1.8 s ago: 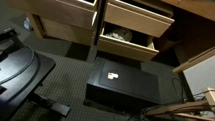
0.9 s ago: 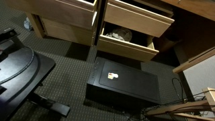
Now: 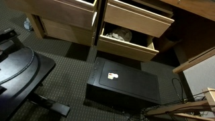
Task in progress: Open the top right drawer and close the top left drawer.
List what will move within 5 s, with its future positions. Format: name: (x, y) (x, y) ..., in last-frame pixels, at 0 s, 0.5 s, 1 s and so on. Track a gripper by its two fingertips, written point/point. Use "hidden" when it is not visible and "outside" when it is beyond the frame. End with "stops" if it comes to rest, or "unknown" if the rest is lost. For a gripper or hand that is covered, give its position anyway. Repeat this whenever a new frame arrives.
black robot gripper: outside outside outside outside outside (112, 29)/(113, 11) (121, 23)/(122, 7) (133, 8)/(134, 0) (136, 10)/(138, 0) outside outside

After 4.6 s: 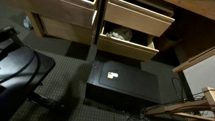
black robot gripper: outside outside outside outside outside (112, 3)/(117, 0) (112, 3)/(117, 0) outside (110, 5)/(114, 1) (117, 7)/(121, 1) (120, 7)/(124, 1)

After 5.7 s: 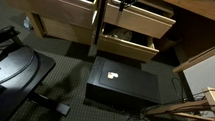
black robot gripper: (122, 6)/(125, 1) (121, 7)/(125, 1) (121, 7)/(124, 2) (121, 8)/(125, 2) (127, 7)/(130, 1) (127, 6)/(130, 1) outside outside (110, 5)/(114, 1) (112, 5)/(115, 1) (113, 5)/(116, 0)

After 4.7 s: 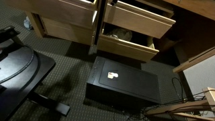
black robot gripper: (113, 4)/(116, 0) (113, 5)/(117, 1) (113, 4)/(116, 0) (113, 4)/(115, 0) (112, 4)/(114, 0) (111, 3)/(113, 0) (110, 3)/(112, 0) (106, 4)/(108, 1) (103, 5)/(106, 1) (106, 3)/(108, 0) (107, 2)/(109, 0)

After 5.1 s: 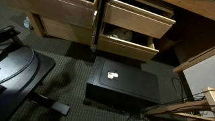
wooden drawer with red and blue clothes: (139, 16) (139, 16) (139, 16) (139, 16) (139, 17) (139, 19) (140, 22) (140, 24) stops
black robot gripper: (107, 1)/(109, 0) (109, 5)/(112, 1) (111, 5)/(113, 1) (111, 4)/(113, 0) (107, 8)/(110, 2) (105, 12)/(108, 6) (105, 14)/(108, 9) (105, 15)/(107, 10) outside outside outside

